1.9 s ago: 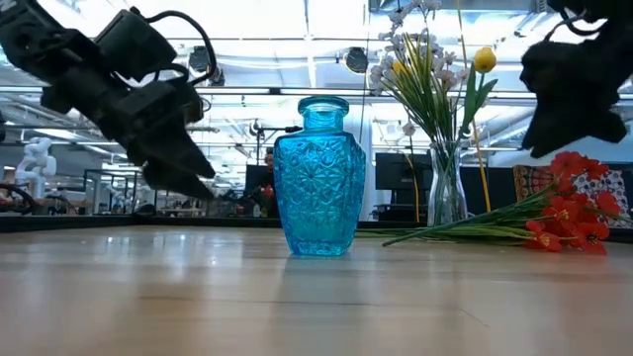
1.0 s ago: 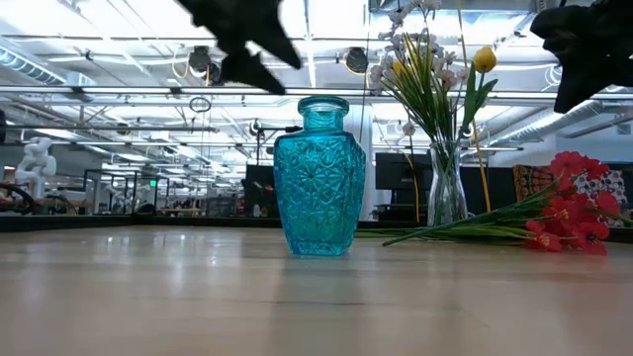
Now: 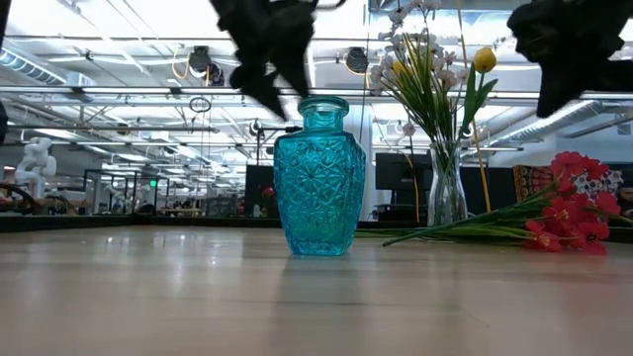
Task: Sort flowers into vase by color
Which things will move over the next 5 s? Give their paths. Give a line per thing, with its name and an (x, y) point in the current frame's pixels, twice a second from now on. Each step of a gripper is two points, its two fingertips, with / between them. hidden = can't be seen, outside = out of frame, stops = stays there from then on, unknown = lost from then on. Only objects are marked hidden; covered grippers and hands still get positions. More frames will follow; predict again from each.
red flower bunch: (534, 202) (534, 203) (534, 204) (534, 205) (538, 205) (544, 208) (547, 209) (547, 209) (550, 213) (537, 210) (537, 210)
robot's left gripper: (292, 118)/(317, 104) (232, 142)/(234, 146) (207, 143)/(208, 144) (200, 152)/(197, 152) (199, 153)/(196, 151) (198, 153)/(196, 151) (209, 149)/(216, 143) (213, 148)/(222, 140) (212, 148)/(218, 138) stops
robot's right gripper: (541, 118)/(541, 118) (527, 162)/(527, 162) (484, 211)/(495, 215) (465, 207)/(493, 217) (488, 213)/(505, 218) (514, 199)/(514, 199) (532, 139)/(532, 139) (508, 173)/(528, 175) (513, 223)/(547, 224) (553, 212)/(555, 212) (527, 190)/(541, 190)

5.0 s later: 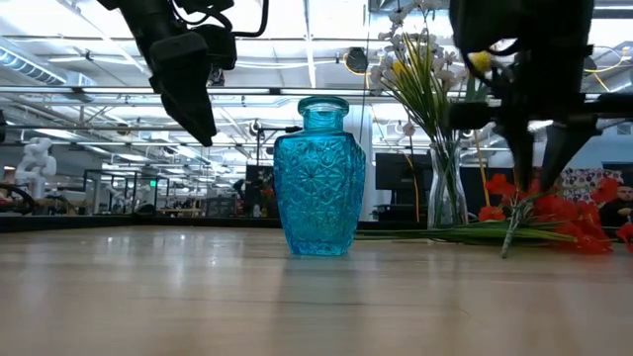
red flower bunch: (537, 210) (528, 209) (521, 161) (537, 118) (527, 90) (490, 55) (453, 20) (378, 10) (318, 3) (320, 6) (312, 10)
robot's left gripper: (210, 146)/(214, 136) (210, 146)/(214, 136) (210, 147)/(213, 137) (215, 143)/(213, 141) (217, 142)/(225, 134) (232, 135)/(243, 123) (234, 134)/(244, 122) (230, 120)/(223, 111) (191, 113)/(180, 95) (183, 103)/(169, 81) (183, 103)/(169, 82)
robot's right gripper: (527, 190)/(541, 190) (518, 236)/(548, 233) (559, 186)/(560, 185) (592, 125)/(593, 125) (550, 99)/(550, 99) (497, 25)/(497, 25) outside outside outside outside (299, 17)/(299, 18)

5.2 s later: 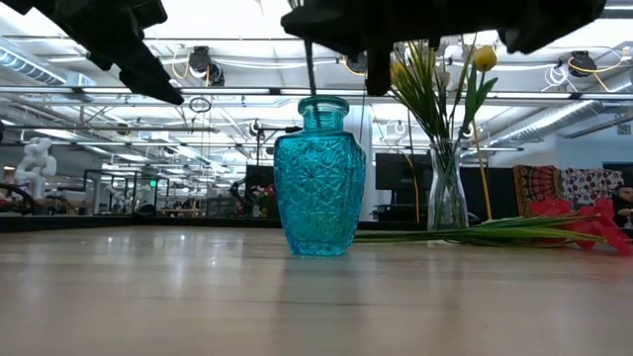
red flower bunch: (307, 12) (297, 18) (298, 38) (300, 59) (301, 75) stops
red flower bunch: (530, 227) (530, 227) (530, 227) (530, 227) (530, 227) (530, 227) (530, 227) (533, 227) (539, 222) (544, 209) (559, 183)
pink-red tulip: (485, 235) (485, 235) (485, 235) (485, 235) (485, 235) (485, 235) (485, 235) (488, 236) (502, 236) (518, 237) (550, 238)
pink-red tulip: (500, 230) (500, 230) (500, 230) (500, 230) (500, 230) (500, 230) (500, 230) (503, 231) (526, 229) (553, 219) (576, 206)
robot's left gripper: (184, 103)/(170, 82) (184, 103)/(171, 82) (183, 104)/(170, 83) (179, 108)/(168, 86) (179, 109)/(174, 88) (180, 110)/(177, 91) (180, 110)/(177, 91) (180, 109)/(177, 91) (186, 103)/(184, 82) (208, 73)/(209, 44) (209, 73)/(210, 43)
robot's right gripper: (287, 24)/(288, 24) (281, 33)/(285, 42) (307, 23)/(313, 47) (400, 22)/(406, 52) (463, 116)/(488, 134) (439, 179)/(470, 196) (417, 218)/(443, 234) (443, 231)/(472, 243) (494, 240)/(509, 243) (559, 209)/(561, 210) (611, 172)/(611, 172)

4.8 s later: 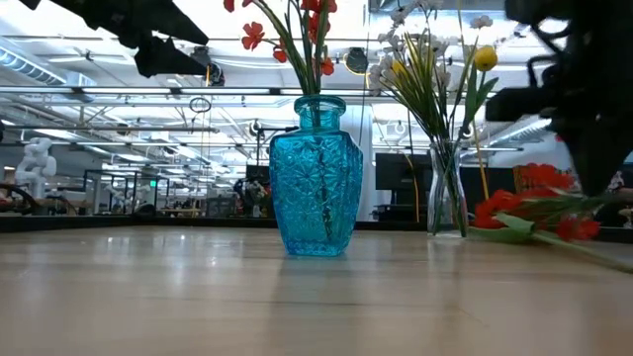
red flower bunch: (559, 203) (559, 153) (541, 163) (519, 188) (521, 207) (518, 225) (508, 230) (476, 154) (430, 27) (353, 4) (323, 9)
pink-red tulip: (536, 238) (572, 238) (579, 237) (579, 237) (579, 237) (579, 237) hidden hidden (579, 237) stops
pink-red tulip: (566, 212) (592, 198) (611, 211) (628, 231) (631, 235) hidden hidden hidden (631, 235) stops
robot's right gripper: (594, 195)/(594, 195) (596, 105)/(596, 105) (559, 59)/(559, 59) (550, 136)/(550, 136) (551, 188)/(585, 195) (561, 255)/(612, 255) (592, 281)/(599, 281) (598, 126)/(598, 126) outside outside outside

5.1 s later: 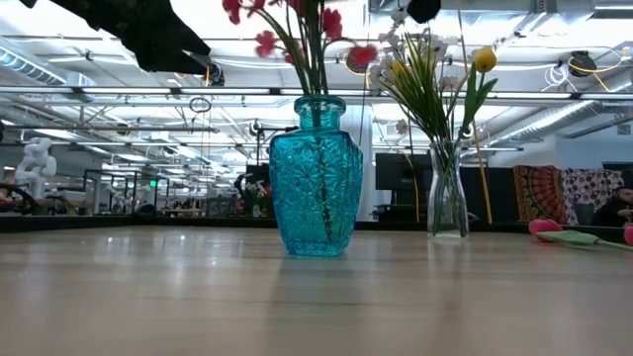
red flower bunch: (319, 10) (309, 23) (312, 48) (315, 67) stops
pink-red tulip: (579, 237) (579, 237) (579, 237) (579, 237) (579, 237) (579, 237) (579, 237) (566, 208) (527, 132) (480, 44) hidden
robot's left gripper: (208, 73)/(212, 54) (208, 73)/(211, 54) (208, 72)/(211, 54) (208, 72)/(212, 54) (208, 73)/(212, 55) (209, 77)/(214, 61) (212, 83)/(217, 69) (214, 91)/(219, 78) stops
robot's right gripper: outside (296, 36)/(299, 38) (304, 20)/(319, 32) (374, 13)/(387, 33) (512, 86)/(529, 90) (571, 171)/(610, 168) (579, 245)/(614, 243) (600, 261)/(603, 261) (525, 117)/(526, 118) outside outside

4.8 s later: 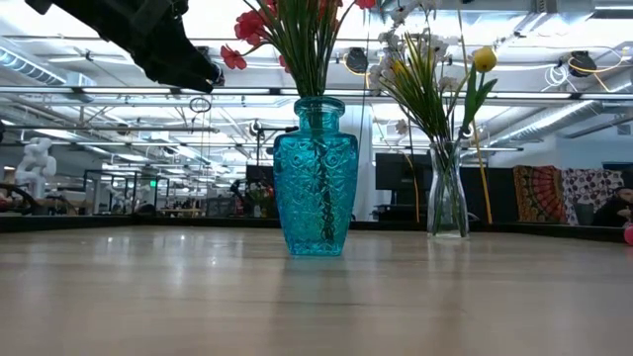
pink-red tulip: hidden (324, 2) (328, 8) (329, 25) (329, 40) (329, 44) (335, 59) stops
pink-red tulip: (631, 235) (631, 235) (631, 235) (631, 235) (631, 235) (631, 235) (631, 235) (631, 235) (631, 235) (631, 235) (589, 235)
robot's right gripper: outside outside outside outside (321, 24)/(324, 27) (321, 27)/(331, 37) outside/(414, 8) (578, 80)/(601, 79) outside outside outside

